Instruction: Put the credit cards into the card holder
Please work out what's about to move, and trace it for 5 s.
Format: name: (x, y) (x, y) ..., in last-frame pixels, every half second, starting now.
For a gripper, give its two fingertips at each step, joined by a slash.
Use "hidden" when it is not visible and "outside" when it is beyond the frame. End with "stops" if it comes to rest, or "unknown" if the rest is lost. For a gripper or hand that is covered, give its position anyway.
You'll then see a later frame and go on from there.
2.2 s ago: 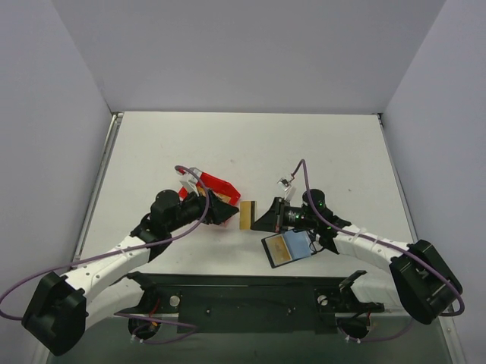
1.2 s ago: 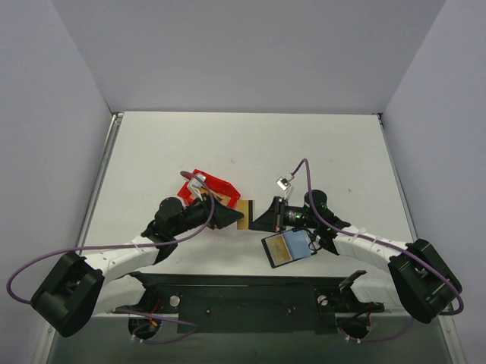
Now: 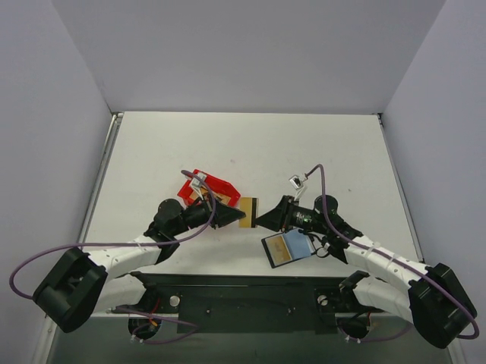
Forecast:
gold credit card with black stripe: (248, 212) (249, 214) (251, 215) (252, 216) (269, 216) (297, 223) (308, 229) (310, 228) (309, 229) (308, 230) (301, 237)
black card holder with clear sleeves: (289, 247) (289, 247) (289, 247) (289, 247) (289, 247) (289, 247) (289, 247) (289, 247) (289, 247) (282, 244) (280, 243)
robot's left gripper: (245, 213)/(245, 213) (247, 216)/(247, 216) (248, 217)/(248, 217) (248, 217)/(248, 217) (243, 216)/(246, 216) (242, 217)/(249, 219) (262, 237)/(268, 239) (278, 241)/(282, 243) (275, 251)/(278, 252) (265, 247)/(266, 247) (261, 243)/(262, 244)
robot's right gripper: (255, 220)/(257, 219) (255, 213)/(256, 212) (254, 214)/(255, 213) (254, 215)/(254, 214) (261, 215)/(261, 215) (298, 224)/(298, 224) (311, 227)/(311, 227) (311, 227)/(311, 227) (309, 228)/(309, 228) (308, 229)/(308, 229) (301, 234)/(301, 234)

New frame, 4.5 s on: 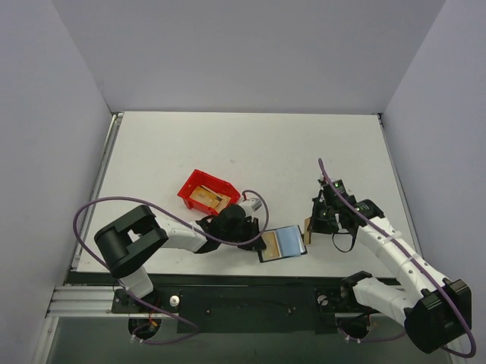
gold credit card with black stripe: (308, 231) (301, 237) (302, 236) (310, 228) (313, 228) (306, 229) (299, 231) (295, 238) (293, 241) stops
robot's left gripper: (265, 247)/(266, 247) (261, 242)/(263, 243) (268, 233)/(270, 234) (281, 231)/(282, 232) (287, 239)/(288, 239) (283, 242)/(283, 242) (279, 242)/(280, 242) stops
robot's right gripper: (308, 229)/(308, 229) (301, 234)/(301, 234) (295, 241)/(295, 241) (302, 228)/(302, 228) (315, 225)/(315, 225) (313, 227)/(313, 227) (299, 229)/(299, 229) (289, 238)/(289, 238) stops

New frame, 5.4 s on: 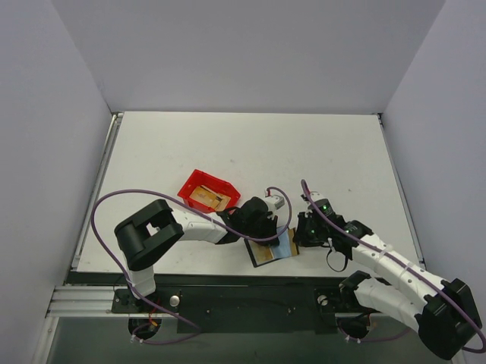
gold credit card with black stripe: (294, 242) (292, 243) (293, 244) (291, 243) (289, 243) (287, 243) (284, 242) (279, 243) (273, 245) stops
robot's left gripper: (278, 243)/(279, 243) (278, 243)/(279, 243) (278, 243)/(279, 243) (278, 243)/(279, 243) (278, 243)/(279, 243) (278, 243)/(279, 243) (279, 236)/(280, 236) (265, 222)/(266, 222) (262, 223)/(263, 223) (248, 239)/(248, 239) (248, 241)/(248, 241)
robot's right gripper: (293, 240)/(293, 240) (292, 241)/(292, 241) (292, 242)/(292, 242) (290, 240)/(290, 240) (289, 240)/(289, 240) (286, 242)/(286, 242) (284, 241)/(284, 241) (277, 239)/(277, 239) (273, 244)/(273, 244) (275, 237)/(275, 237) (274, 241)/(274, 241)

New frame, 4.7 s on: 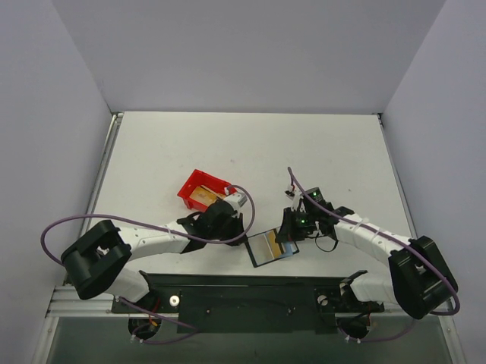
robot's left gripper: (247, 239)/(247, 239) (244, 240)/(252, 243) (248, 243)/(248, 243) (248, 245)/(248, 245) (248, 249)/(248, 249) (251, 249)/(251, 249) stops

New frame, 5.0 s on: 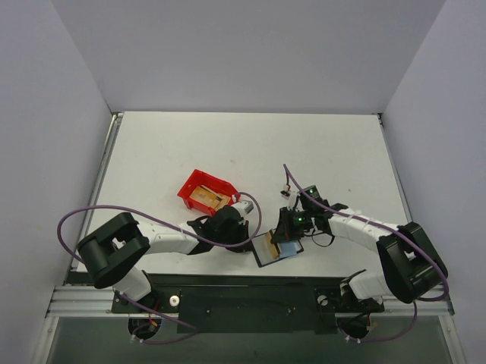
black card holder with clear sleeves: (276, 246) (272, 249) (269, 251) stops

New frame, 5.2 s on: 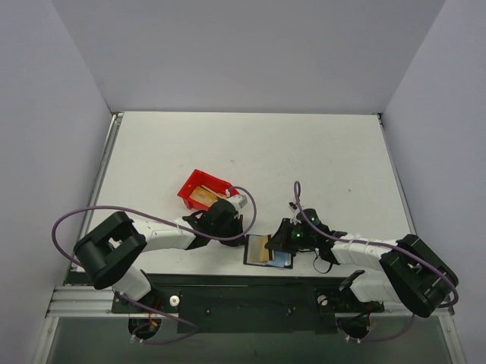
robot's right gripper: (265, 247)/(266, 247) (269, 249)/(272, 250) (274, 251)/(276, 252) (270, 251)/(270, 251) (267, 251)/(267, 251) (265, 252)/(266, 252) (266, 253)/(266, 253) (265, 253)/(265, 253) (265, 253)/(265, 253) (267, 250)/(267, 250) (269, 251)/(269, 251)

